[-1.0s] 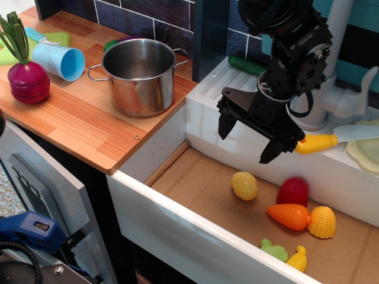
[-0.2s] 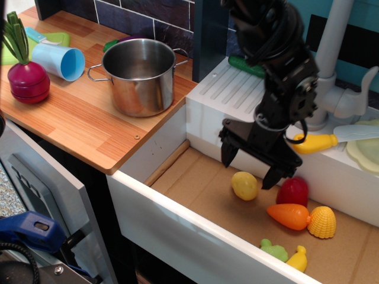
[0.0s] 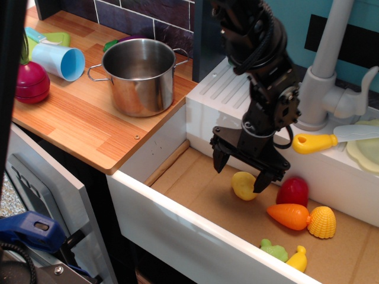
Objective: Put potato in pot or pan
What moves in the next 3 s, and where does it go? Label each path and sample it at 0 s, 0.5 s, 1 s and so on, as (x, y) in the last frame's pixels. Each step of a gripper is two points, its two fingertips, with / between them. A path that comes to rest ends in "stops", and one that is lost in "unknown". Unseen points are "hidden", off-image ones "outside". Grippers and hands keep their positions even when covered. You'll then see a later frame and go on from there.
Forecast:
yellow toy potato: (245, 186) (245, 186) (251, 188) (239, 174) (206, 134) (187, 61) (172, 8)
black robot gripper: (218, 173)/(255, 192) (222, 179)/(259, 198) (235, 192)/(262, 205) (219, 175)/(249, 191) (185, 132)/(214, 153) (168, 58)/(192, 83) (155, 2)/(176, 31)

